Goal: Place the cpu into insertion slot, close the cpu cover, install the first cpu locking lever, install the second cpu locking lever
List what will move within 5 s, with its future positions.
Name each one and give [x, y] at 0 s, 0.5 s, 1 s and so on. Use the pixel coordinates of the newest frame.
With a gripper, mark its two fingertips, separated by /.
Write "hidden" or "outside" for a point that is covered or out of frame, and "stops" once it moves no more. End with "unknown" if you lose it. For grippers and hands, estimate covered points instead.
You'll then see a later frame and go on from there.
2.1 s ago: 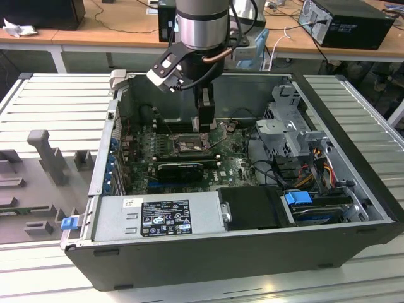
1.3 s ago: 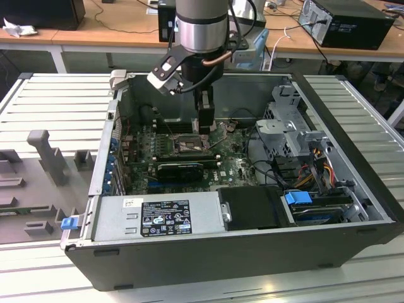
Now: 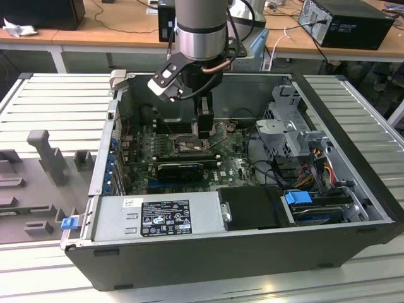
square silver CPU: [203, 131] [203, 132] [202, 134] [202, 135] [201, 136] stops
gripper: [203, 138]/[202, 124] [203, 139]/[201, 125] [203, 141]/[201, 127] [203, 142]/[201, 129] [202, 143]/[200, 130] stops

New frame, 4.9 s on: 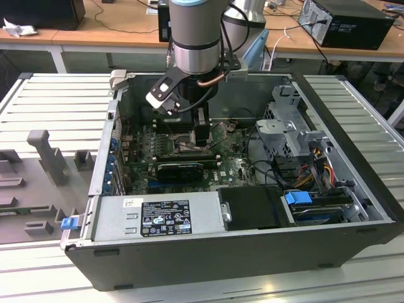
square silver CPU: [201, 138] [199, 139] [198, 140] [197, 140] [196, 139] stops

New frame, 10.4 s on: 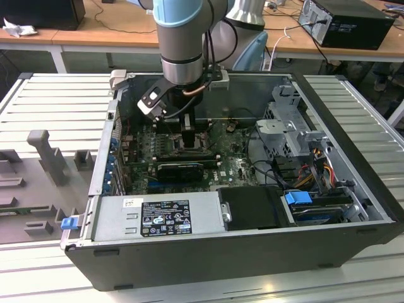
gripper: [190, 148]/[189, 134] [189, 142]/[189, 139] [189, 140]/[189, 140] [189, 139]/[189, 139] [189, 139]/[189, 139] stops

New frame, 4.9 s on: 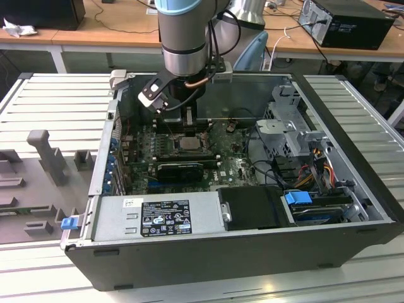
gripper: [191, 136]/[191, 136] [191, 136]/[191, 135] [191, 134]/[191, 134] [191, 132]/[191, 132] [191, 131]/[191, 131] [191, 129]/[191, 128] [191, 127]/[191, 127] [191, 126]/[191, 125] [191, 124]/[191, 123] stops

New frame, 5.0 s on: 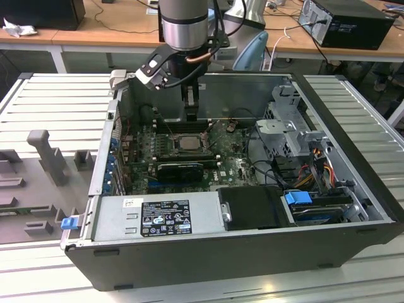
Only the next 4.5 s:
gripper: [192, 121]/[192, 121] [192, 119]/[192, 119] [193, 118]/[193, 117] [193, 116]/[193, 116] [194, 115]/[194, 115] [194, 114]/[194, 114] [194, 113]/[194, 112] [194, 110]/[194, 110] [195, 107]/[195, 107] [196, 105]/[196, 105]

